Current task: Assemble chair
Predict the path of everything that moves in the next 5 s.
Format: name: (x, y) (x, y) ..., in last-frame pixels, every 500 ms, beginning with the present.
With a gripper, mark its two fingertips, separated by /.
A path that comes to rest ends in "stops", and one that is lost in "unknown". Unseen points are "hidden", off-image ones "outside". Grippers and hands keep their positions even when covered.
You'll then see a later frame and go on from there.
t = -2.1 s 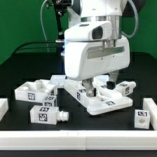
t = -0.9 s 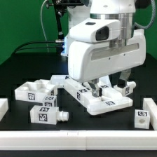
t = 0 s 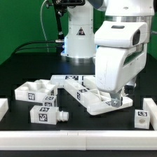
white cube nut: (142, 119) (142, 119) (142, 119) (141, 118) (130, 106) (110, 86) (95, 76) (71, 71) (56, 70) (49, 71) (30, 69)
gripper: (119, 105)/(128, 94) (140, 119)/(140, 106) (140, 121)/(140, 107) (142, 125)/(142, 114) (133, 112)/(133, 107) (116, 94)/(117, 89) (90, 78)/(92, 74) (83, 76)/(85, 72) (50, 75)/(52, 70) (45, 73)/(47, 68) (24, 73)/(26, 68)

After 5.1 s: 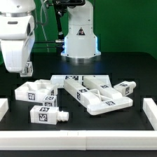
white cube nut: (26, 69) (17, 78) (13, 86) (13, 89) stops
white chair seat: (37, 91) (37, 91) (37, 91) (37, 91) (37, 91) (37, 91) (37, 91) (37, 91) (37, 91) (36, 89) (36, 82)
gripper: (24, 73)/(26, 68) (14, 81)/(16, 75) (11, 90)/(14, 84) (9, 94)/(15, 81) (14, 81)/(25, 68) (21, 81)/(33, 68) (32, 80)/(41, 71) (33, 80)/(42, 72) (41, 89)/(49, 81) (43, 90)/(49, 83) (46, 87)/(46, 87)

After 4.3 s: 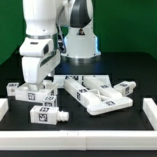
white chair seat: (37, 91) (36, 85) (35, 78) (38, 74) (55, 78) (64, 81) (75, 84) (87, 88) (110, 104) (119, 107) (127, 117)
gripper: (42, 91)/(49, 83) (45, 88)/(47, 86) (43, 84)/(43, 83) (46, 70)/(46, 70) (55, 72)/(55, 71) (67, 78)/(67, 78) (88, 81)/(88, 81) (92, 82)/(92, 82) (107, 94)/(107, 93) (113, 97)/(113, 97) (119, 108)/(119, 107)

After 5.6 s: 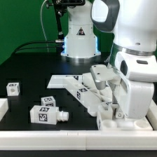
white chair seat: (124, 120) (123, 120) (128, 119) (132, 119) (133, 121) stops
gripper: (117, 114)/(117, 113) (121, 120)/(114, 107) (138, 121)/(126, 106) (147, 119)/(133, 105) (139, 104)/(128, 92) (113, 96)/(106, 85) (99, 96)/(97, 83) (90, 95)/(89, 83) (75, 93)/(83, 80) (70, 95)/(80, 80) (69, 93)/(79, 80)

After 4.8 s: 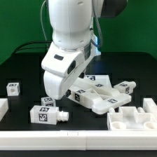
white chair backrest: (93, 95) (93, 95) (93, 95) (93, 94) (91, 93) (84, 91) (77, 89) (70, 88) stops
white threaded chair leg: (125, 89) (125, 89) (125, 89) (125, 88) (123, 85) (114, 76) stops
gripper: (68, 94)/(80, 79) (74, 93)/(83, 83) (75, 93)/(84, 84) (67, 97)/(79, 89) (71, 96)/(79, 91) (65, 94)/(70, 91) (56, 92)/(61, 88) (51, 93)/(60, 87) (43, 83)/(57, 75) (52, 83)/(65, 74) (87, 74)/(97, 67)

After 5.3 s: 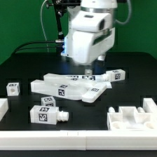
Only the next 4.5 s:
gripper: (92, 74)/(100, 67) (112, 71)/(115, 64) (114, 72)/(114, 65) (115, 73)/(115, 66) (118, 74)/(119, 67) (120, 77)/(120, 69) (118, 78)/(119, 70) (119, 78)/(120, 71) (120, 73)/(119, 65) (117, 80)/(114, 72)

